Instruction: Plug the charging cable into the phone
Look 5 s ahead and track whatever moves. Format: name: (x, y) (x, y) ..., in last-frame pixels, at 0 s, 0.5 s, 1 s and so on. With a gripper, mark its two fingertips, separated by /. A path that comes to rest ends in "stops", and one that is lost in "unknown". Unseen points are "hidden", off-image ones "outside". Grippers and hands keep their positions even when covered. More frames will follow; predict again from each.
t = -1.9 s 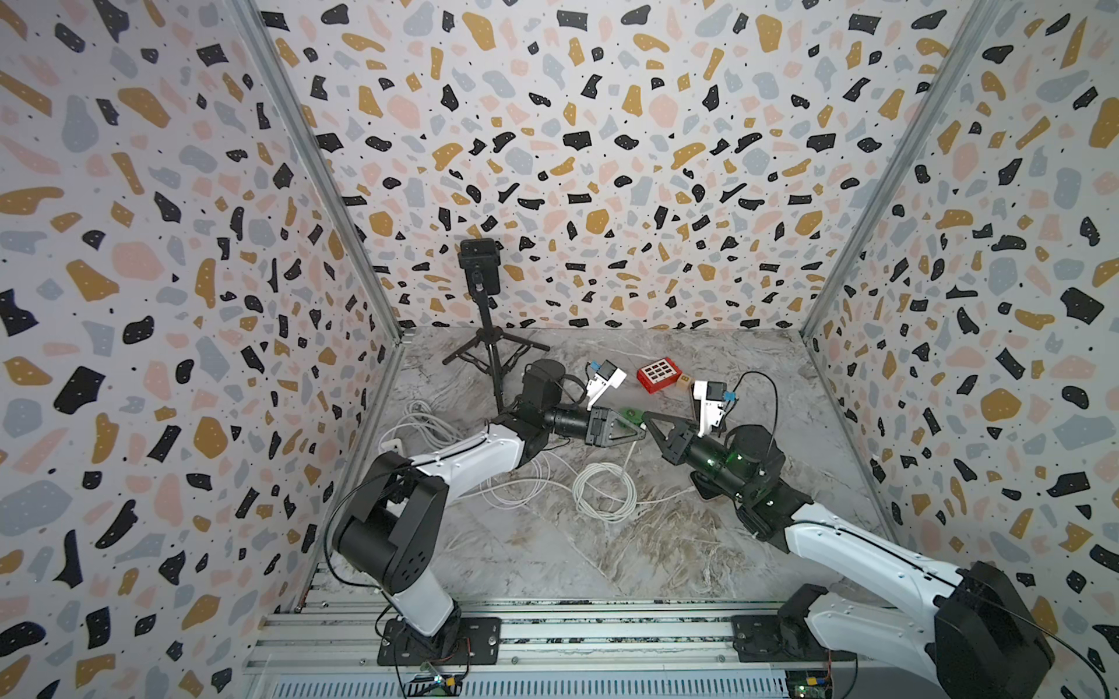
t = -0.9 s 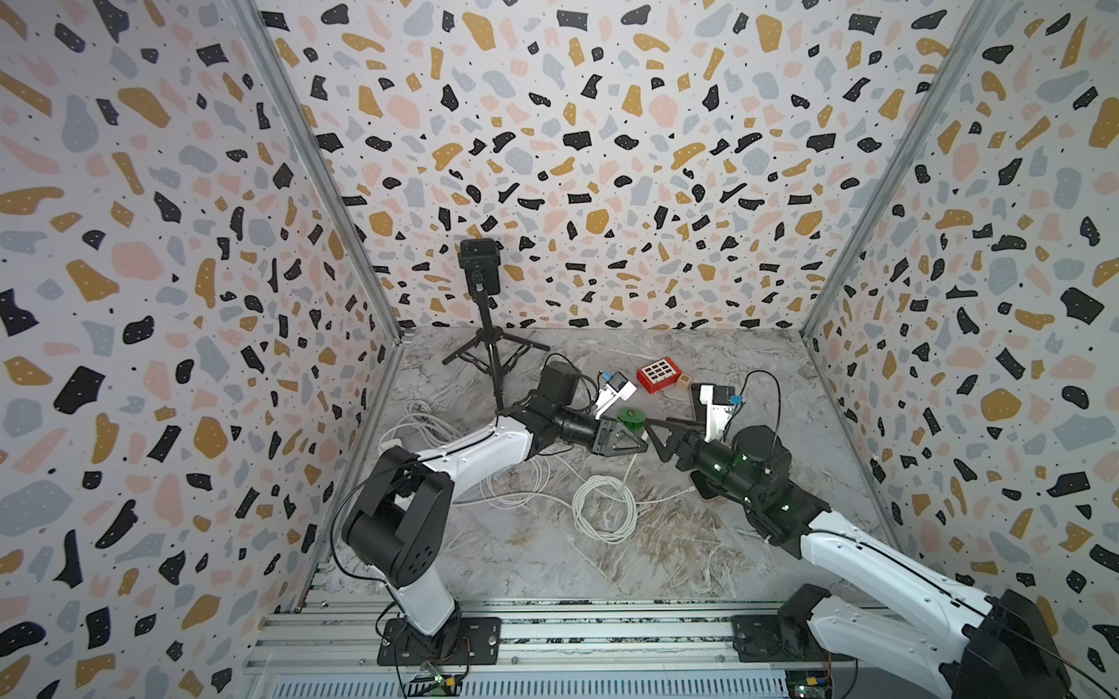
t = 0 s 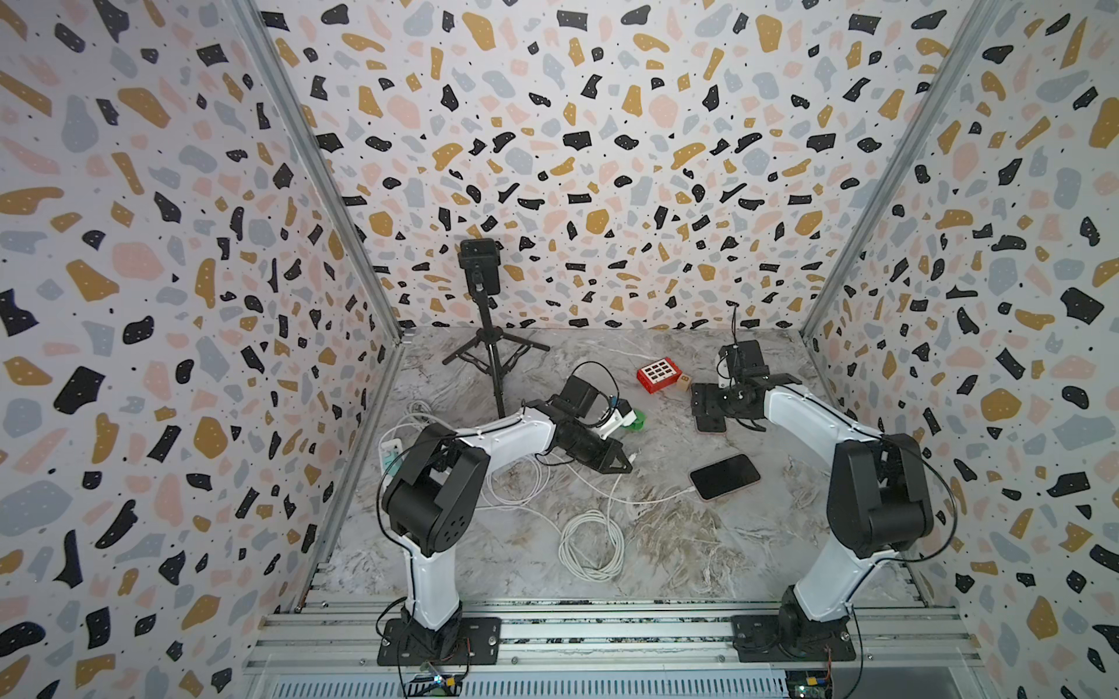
black phone: (708, 407) (708, 407) (709, 407) (714, 409) (691, 414) (663, 433) (657, 430) (649, 433) (646, 435) (643, 438) (636, 442)
right gripper: (692, 397)/(701, 414) (689, 404)/(722, 409) (693, 405)/(725, 410) (696, 405)/(729, 414) (676, 408)/(708, 422) (653, 422)/(683, 441) (647, 420)/(676, 439) (638, 423)/(666, 444) (636, 424)/(664, 445) (633, 427)/(660, 448) (628, 430)/(652, 453)

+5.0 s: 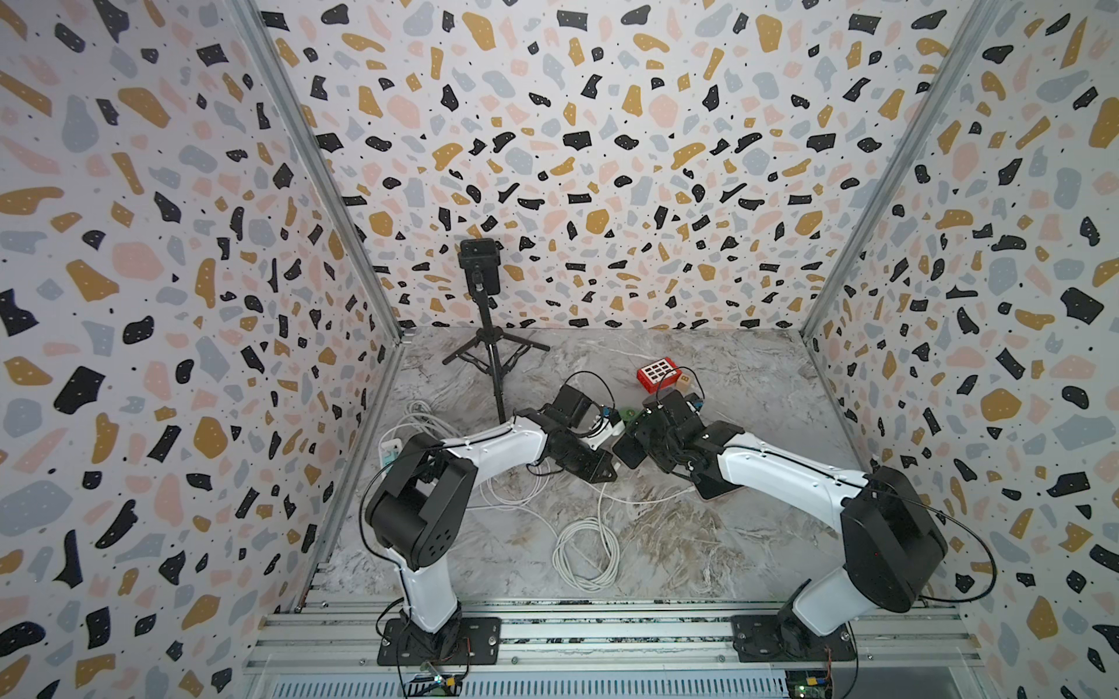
black phone: (636, 442) (633, 440) (631, 440) (629, 441) (629, 443) (629, 445) (637, 441) (656, 433) stops
left gripper: (614, 481)/(617, 477) (607, 477)/(610, 472) (603, 475)/(607, 470) (601, 475)/(605, 470) (601, 476)/(605, 471) (600, 478)/(603, 473) (610, 473)/(617, 464) (617, 470)/(625, 460) (585, 449)/(594, 438) (535, 441)/(544, 429) (510, 453)/(519, 433)
right gripper: (628, 430)/(652, 453) (624, 428)/(649, 451) (622, 428)/(647, 451) (622, 429)/(645, 451) (622, 430)/(645, 453) (622, 433)/(645, 454) (629, 429)/(653, 451) (646, 422)/(672, 443) (650, 421)/(678, 441) (653, 415)/(681, 437) (703, 394)/(708, 416)

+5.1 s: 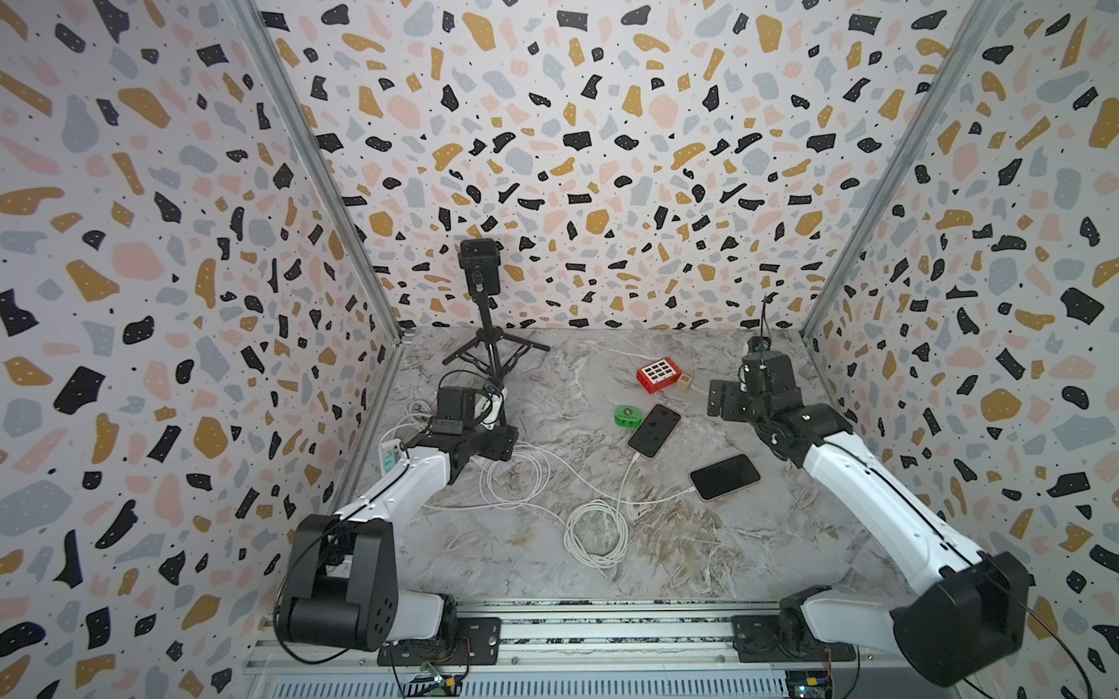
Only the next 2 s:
right gripper: (710, 391)/(712, 412) (736, 465)/(752, 467) (734, 454)/(749, 456) (733, 443)/(748, 445) (733, 442)/(748, 444)

